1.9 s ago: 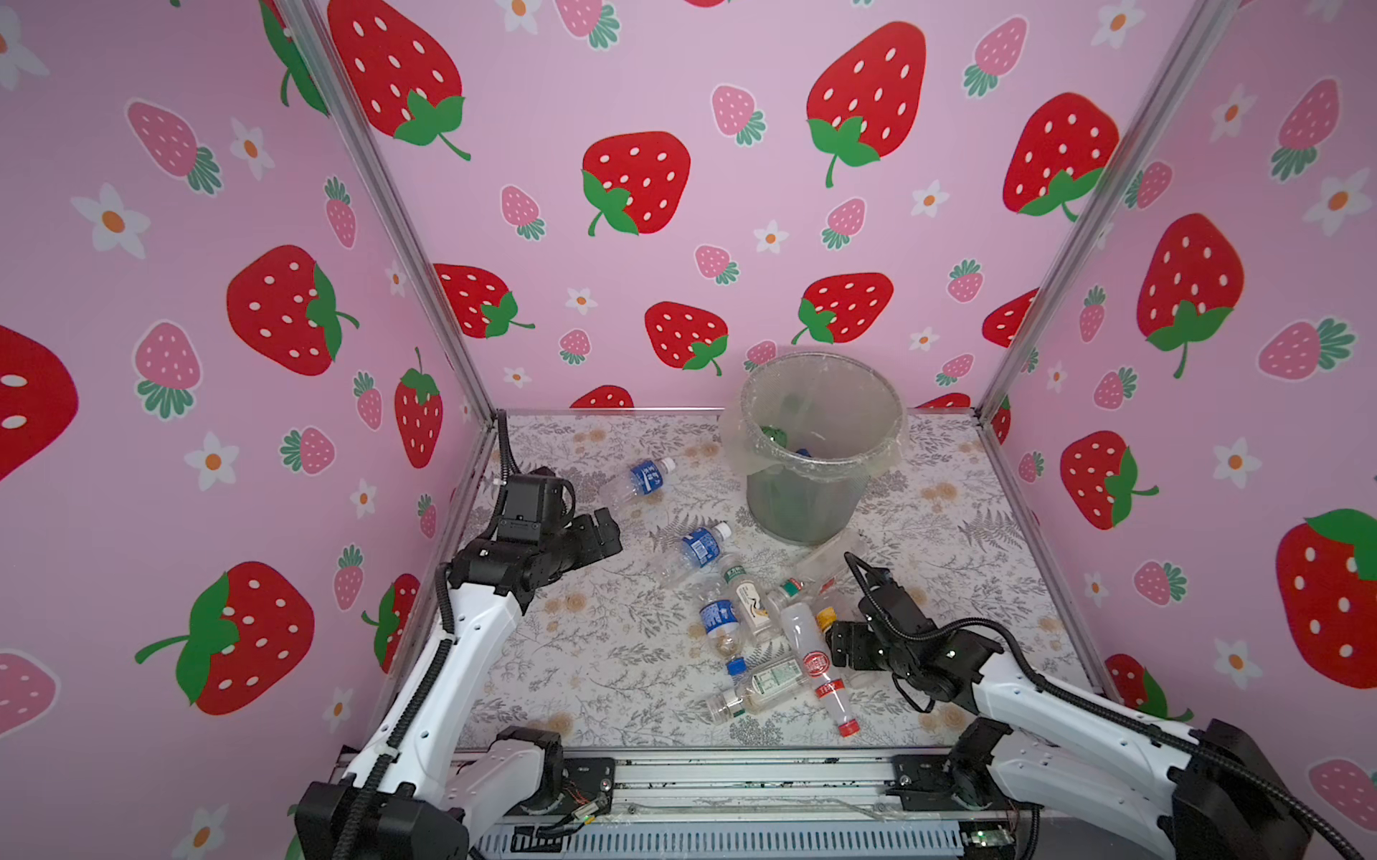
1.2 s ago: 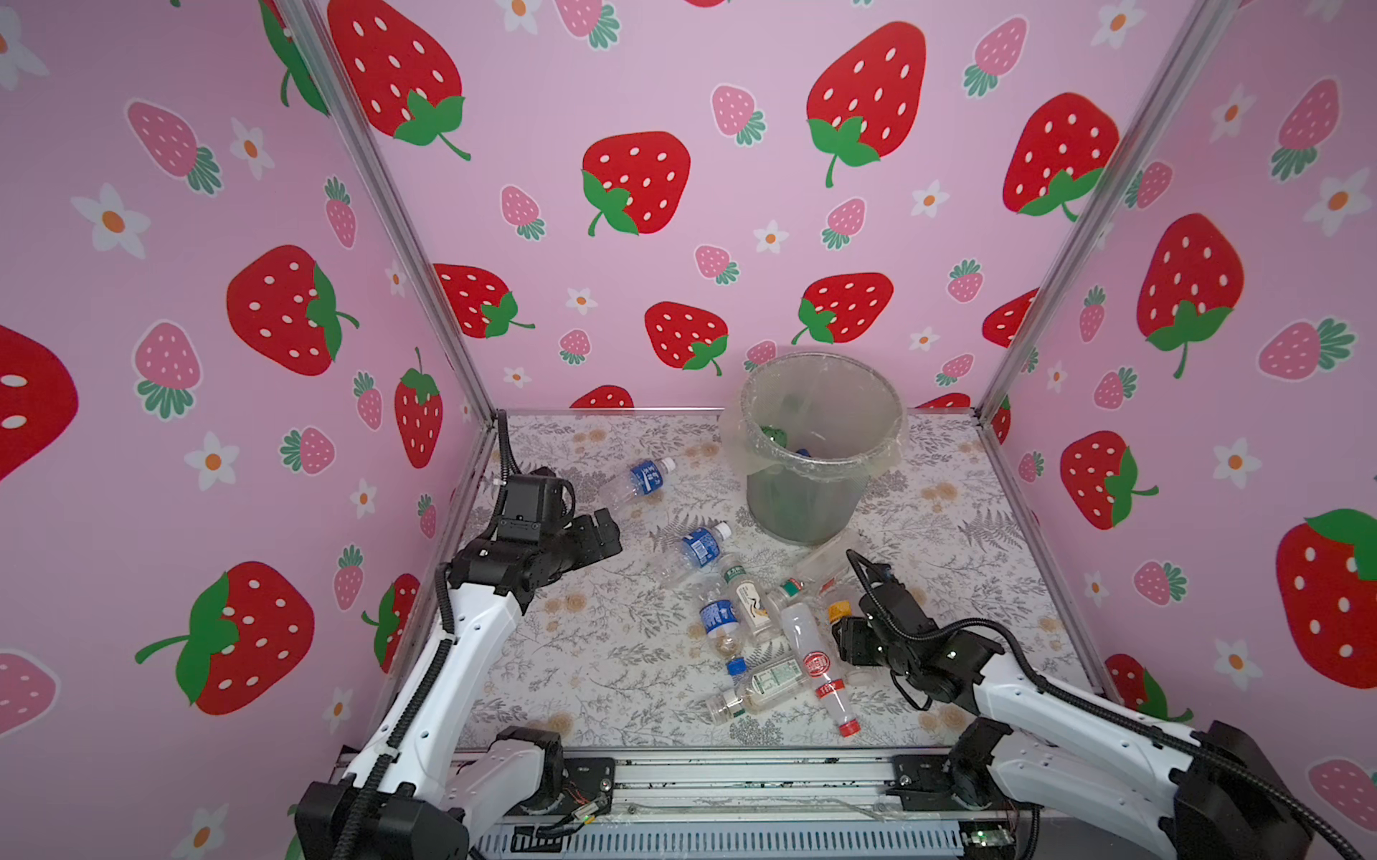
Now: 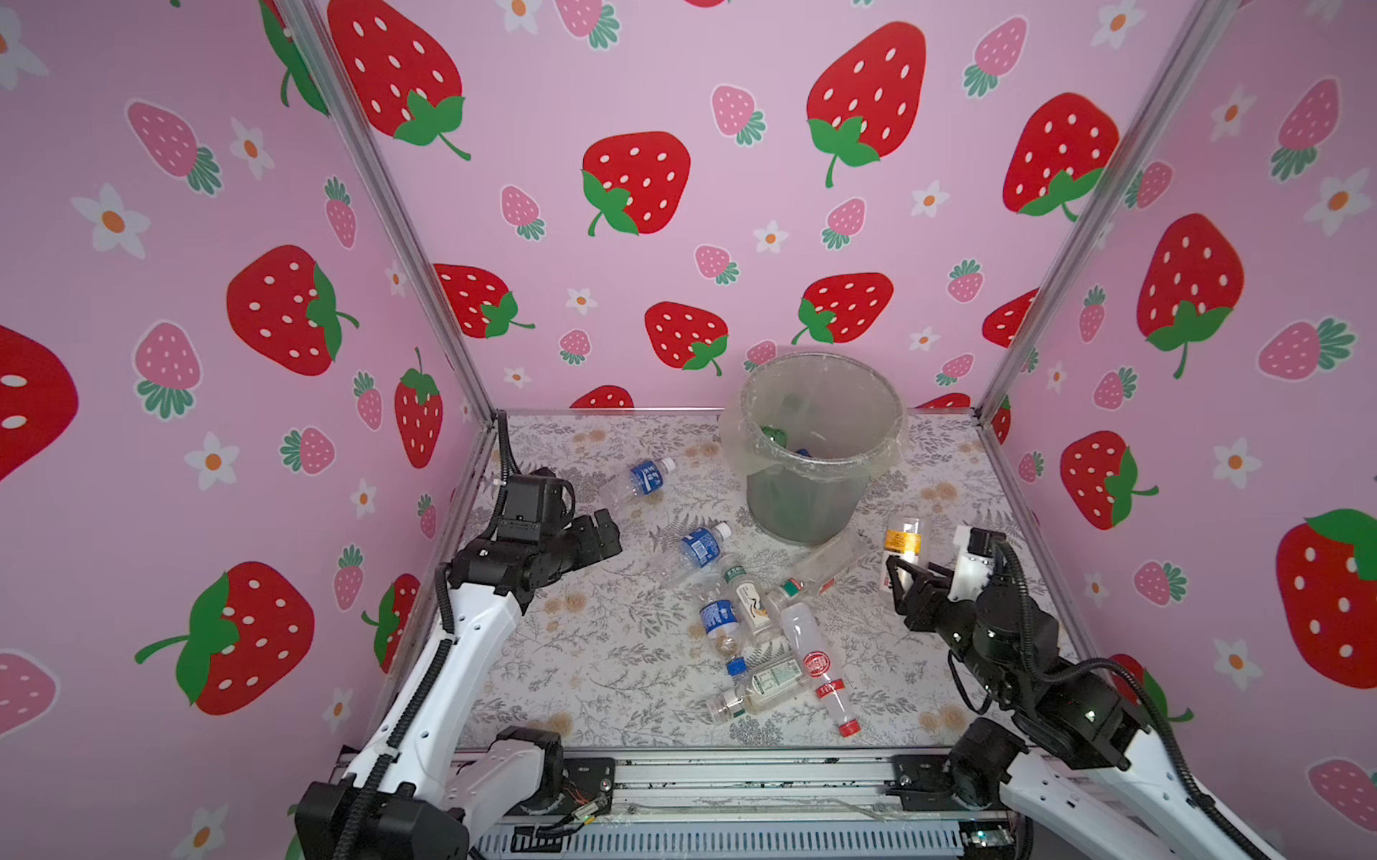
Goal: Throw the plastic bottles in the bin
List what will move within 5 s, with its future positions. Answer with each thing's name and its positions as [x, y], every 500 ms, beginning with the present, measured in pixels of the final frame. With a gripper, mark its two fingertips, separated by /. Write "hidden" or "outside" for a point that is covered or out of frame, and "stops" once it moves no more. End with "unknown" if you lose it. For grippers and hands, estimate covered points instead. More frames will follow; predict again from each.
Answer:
orange-label bottle: [902, 553] [921, 531] [854, 468] [804, 440] hidden hidden hidden hidden hidden hidden hidden
left gripper: [607, 510]/[622, 548] [607, 510]/[622, 548] [605, 510]/[620, 548] [605, 510]/[620, 548] [609, 511]/[622, 549] [636, 528]/[644, 568] [689, 573]/[683, 613] [744, 621]/[723, 662] [776, 654]/[749, 693] [794, 670]/[766, 707] [805, 682]/[777, 718]
right gripper: [889, 559]/[902, 606] [908, 540]/[919, 593] [847, 428]/[849, 476] [835, 393]/[833, 441] [867, 482]/[868, 531] [869, 545]/[873, 592] [867, 564]/[871, 606] [866, 580]/[870, 618] stops

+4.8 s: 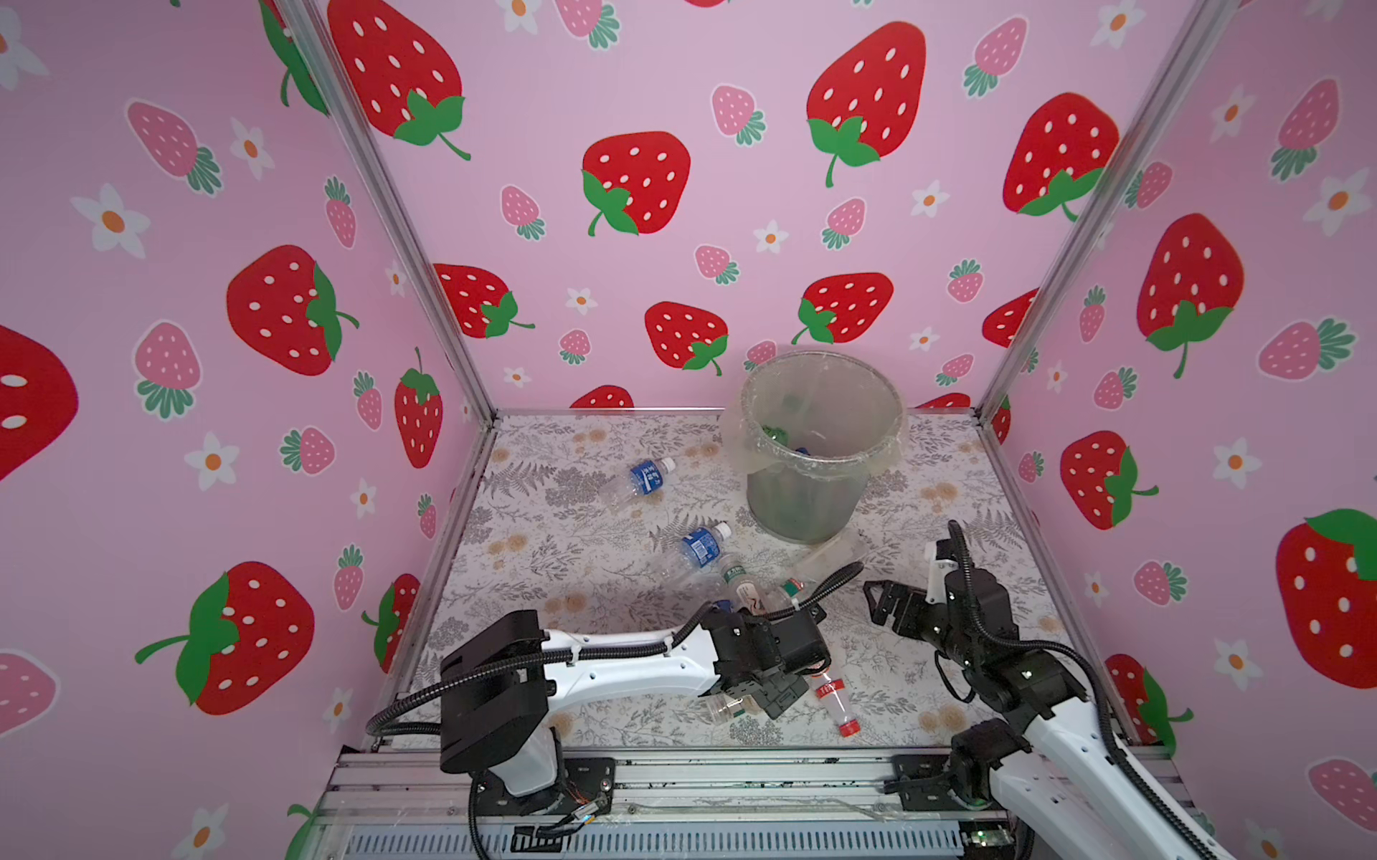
clear white-label bottle: [762, 686] [762, 686] [763, 684] [771, 676] [778, 668] [760, 639] [714, 589] [678, 527] [683, 509] [741, 429] [819, 427]
red-capped bottle: [818, 664] [818, 664] [819, 664] [829, 660] [838, 657] [846, 656] [839, 656] [833, 658] stops
left gripper: [805, 679]/[777, 716] [806, 685]/[778, 721] [807, 688]/[779, 722] [808, 678]/[782, 711] [809, 668]/[784, 699] [790, 636]/[768, 669] [732, 570]/[717, 611] [693, 512]/[680, 559] [696, 496]/[684, 543] [753, 399]/[743, 444] [810, 346]/[810, 395]

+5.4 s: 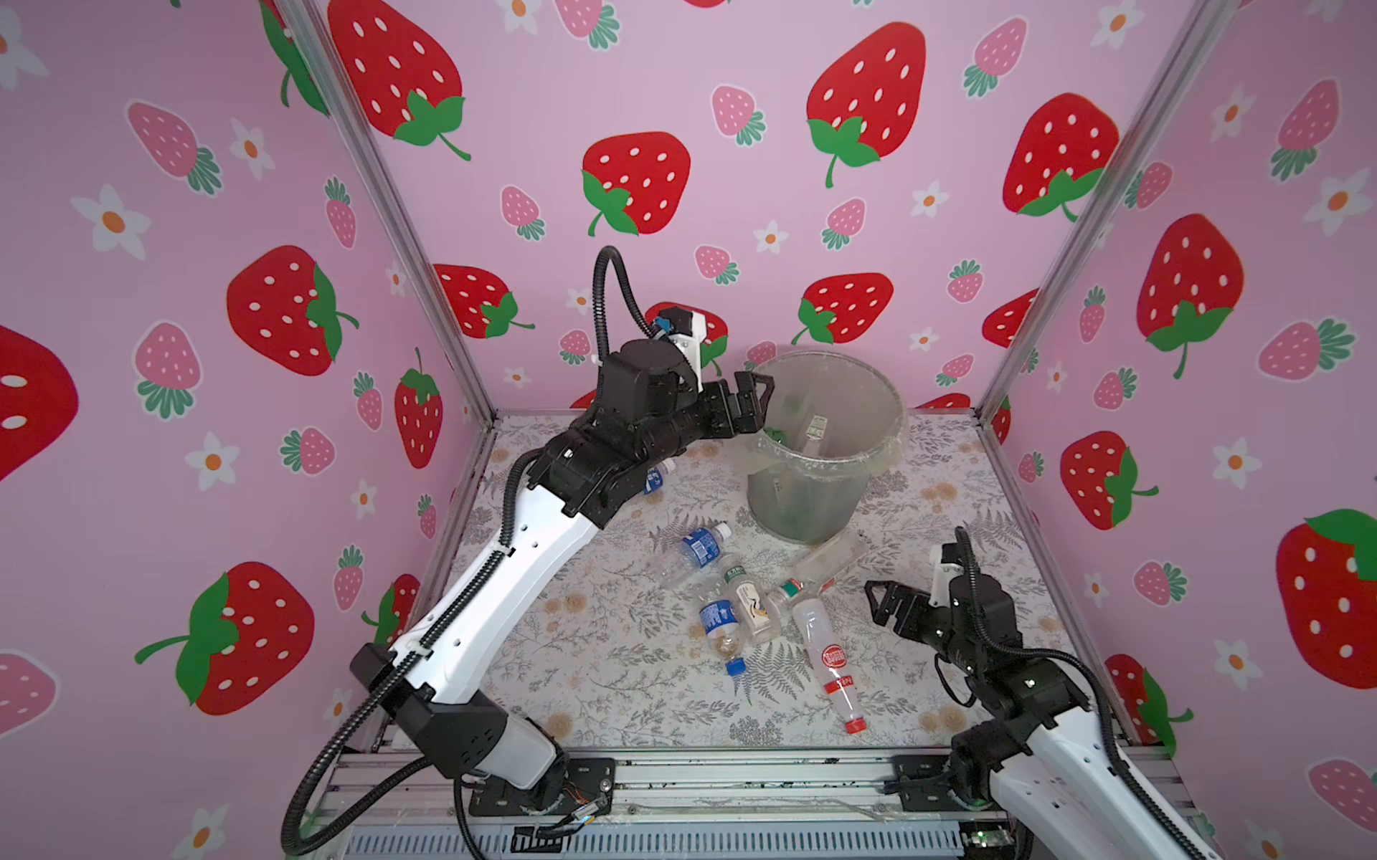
red-capped bottle: [826, 660] [826, 660] [826, 660] [826, 660] [826, 660] [826, 660] [826, 660] [826, 660] [828, 660] [834, 650] [858, 612]
left gripper: [770, 376]/[760, 430] [701, 456]/[695, 498] [669, 494]/[666, 534] [658, 507]/[657, 549] stops
right gripper: [867, 583]/[876, 623] [864, 586]/[872, 625] [858, 594]/[867, 631] [846, 605]/[856, 641] [827, 623]/[839, 661] [814, 642]/[830, 681] [812, 666]/[829, 702] [817, 677]/[830, 712] [819, 681]/[834, 714] [824, 672]/[841, 708] [843, 635]/[858, 677]

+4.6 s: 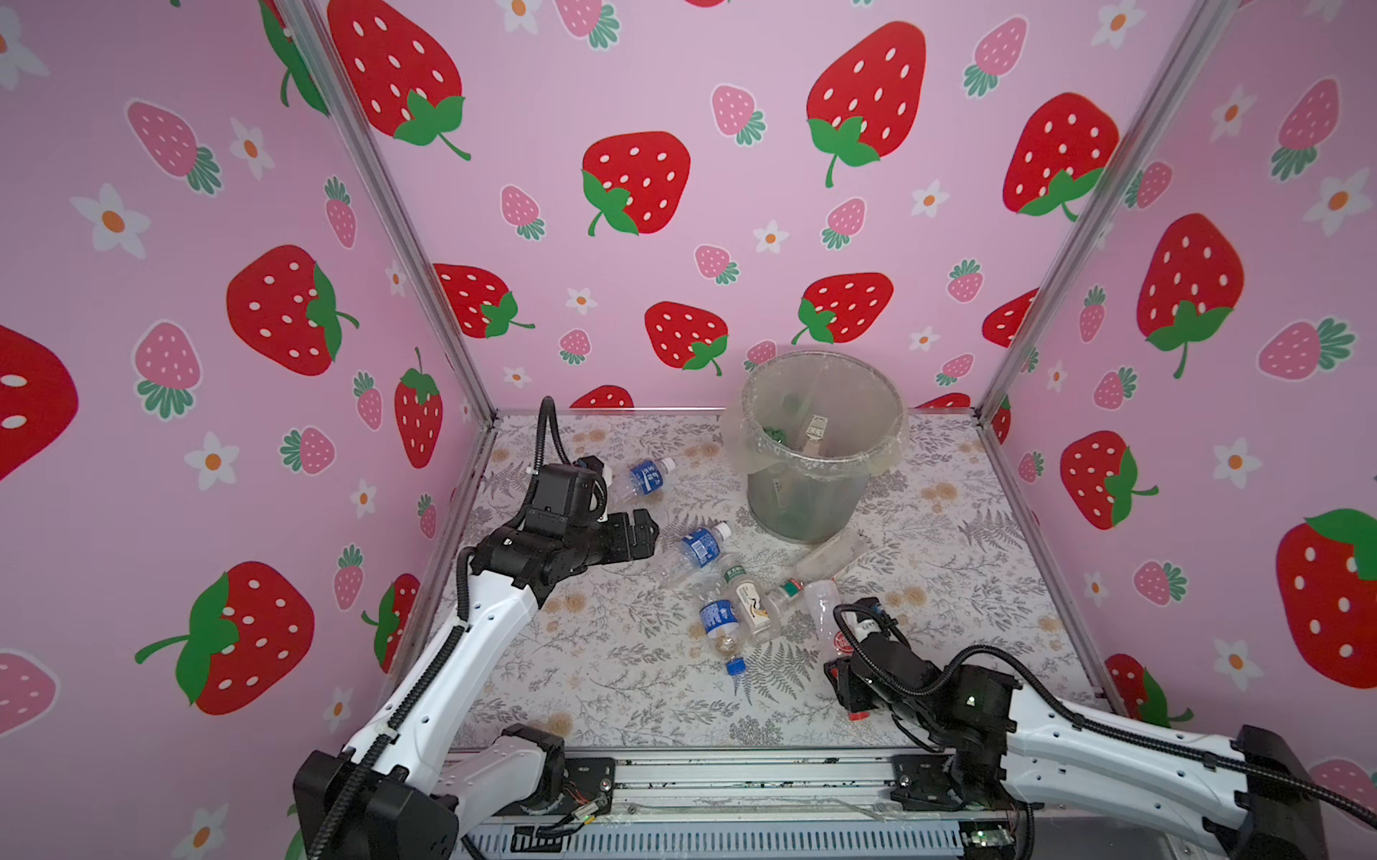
red-capped bottle: [837, 645] [863, 603] [889, 561] [899, 507] [863, 480] [826, 453] hidden hidden hidden hidden hidden
left gripper: [650, 510]/[652, 555] [650, 510]/[652, 555] [650, 510]/[652, 555] [650, 510]/[652, 555] [646, 509]/[649, 553] [641, 507]/[646, 551] [641, 507]/[646, 550] [641, 509]/[646, 552] [644, 512]/[651, 553] [683, 544]/[690, 585] [720, 579]/[716, 614]
right gripper: [826, 666]/[843, 703] [847, 627]/[862, 671] [868, 588]/[880, 639] [874, 535]/[880, 591] [878, 483]/[885, 537] [882, 431]/[890, 483] [893, 497]/[897, 546] [882, 557]/[889, 600] [879, 575]/[888, 618] stops

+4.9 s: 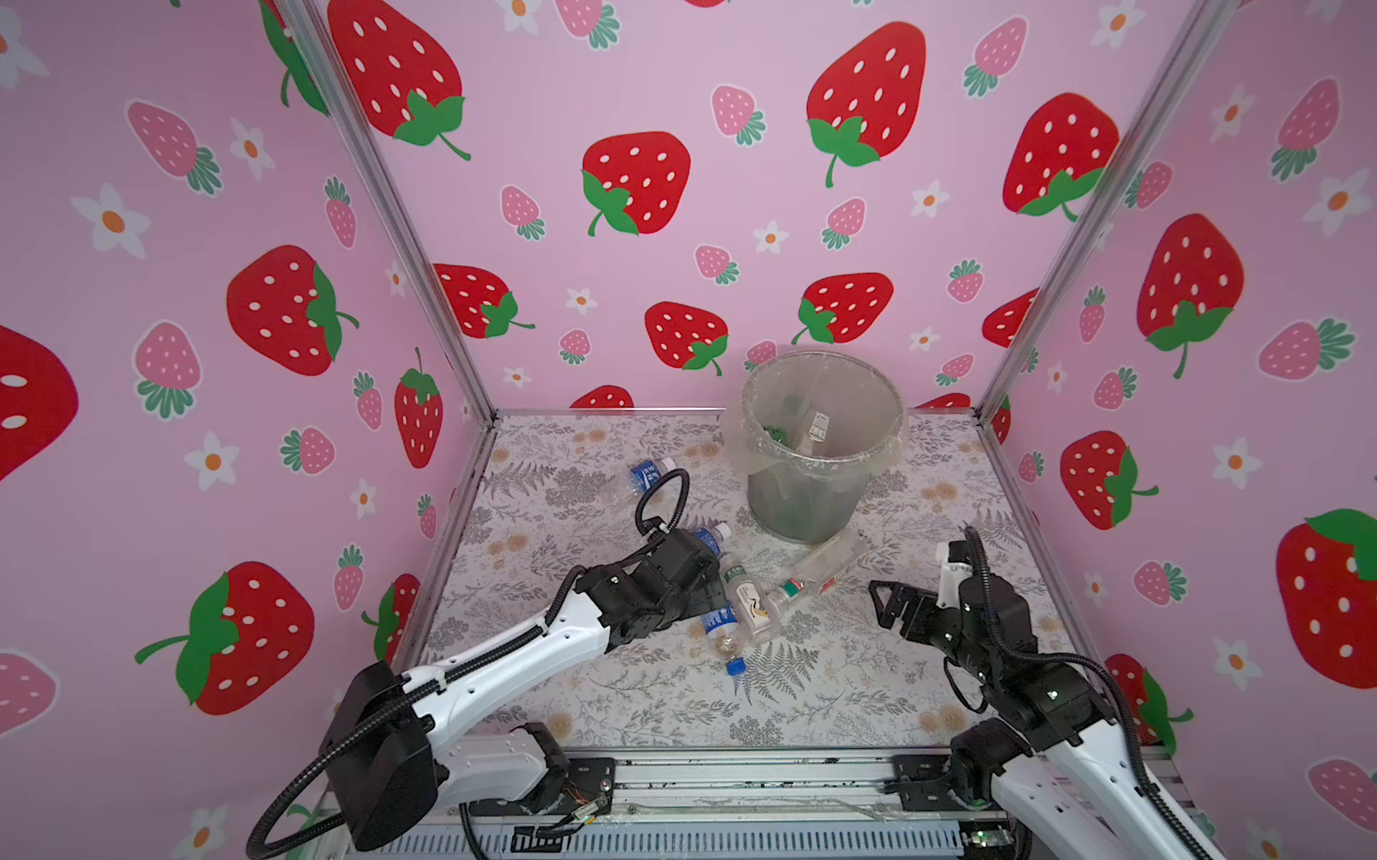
blue-capped blue-label bottle: [721, 626] [721, 626] [721, 626] [721, 626] [719, 628] [716, 630] [712, 630] [704, 615] [682, 577] [680, 545] [697, 513]
left gripper: [719, 576]/[716, 613] [728, 597]/[711, 623] [738, 617]/[706, 634] [738, 621]/[706, 639] [736, 623]/[704, 639] [736, 628]/[701, 641] [731, 630]/[697, 641] [725, 617]/[688, 626] [700, 579]/[667, 590] [695, 541]/[669, 564] [712, 505]/[697, 552]

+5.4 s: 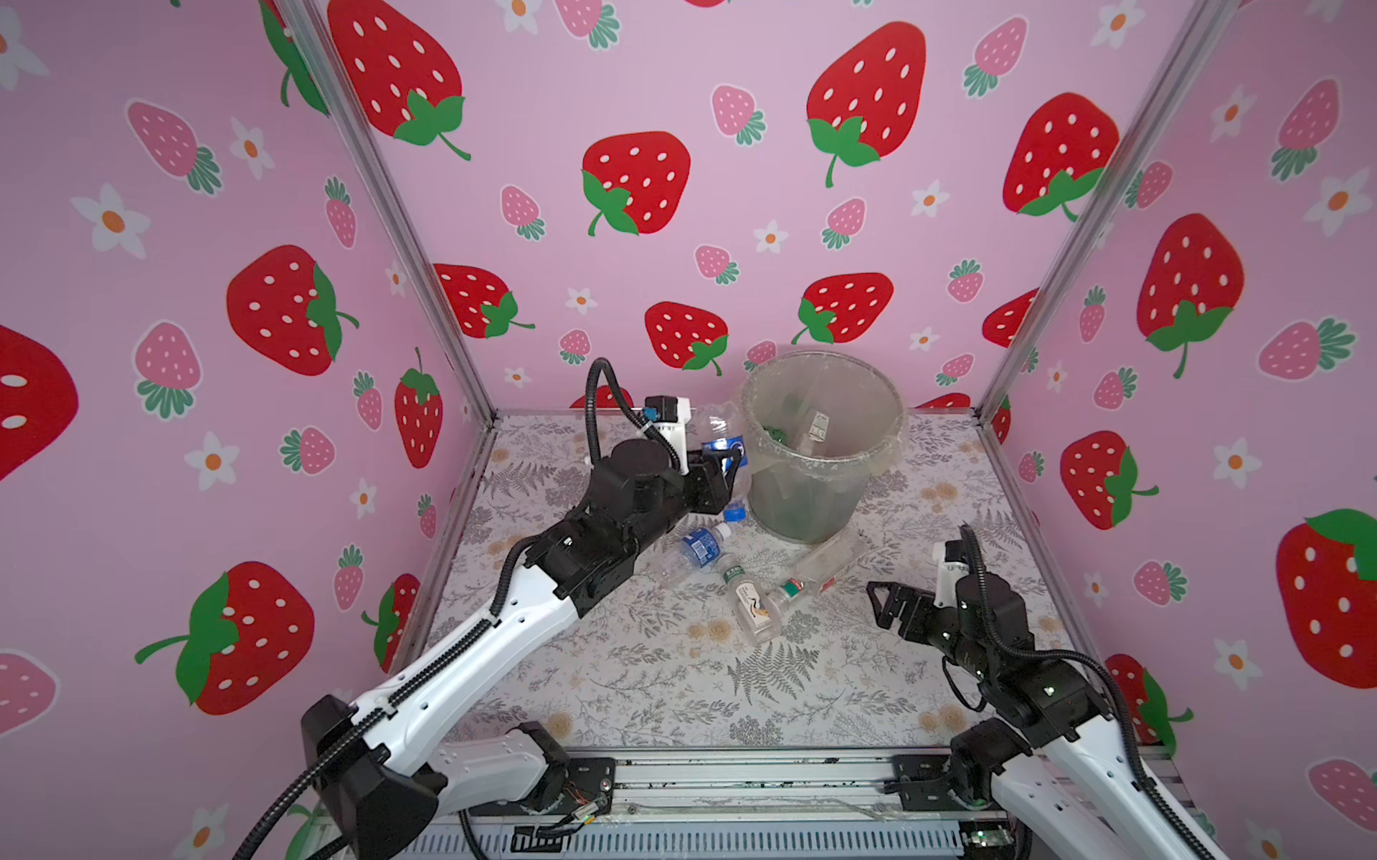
blue-capped blue-label bottle: [723, 460] [815, 402] [826, 426] [833, 439] stops
left gripper: [738, 454]/[723, 503] [833, 318]/[830, 368] [762, 370]/[757, 419] [702, 432]/[700, 477] [677, 451]/[677, 494] [652, 470]/[654, 511] stops
right gripper: [869, 583]/[878, 626] [871, 580]/[880, 623] [871, 578]/[880, 621] [868, 583]/[877, 625] [863, 582]/[872, 620] [858, 581]/[866, 614] [847, 575]/[855, 605] [835, 572]/[844, 598] [825, 564]/[833, 590] stops

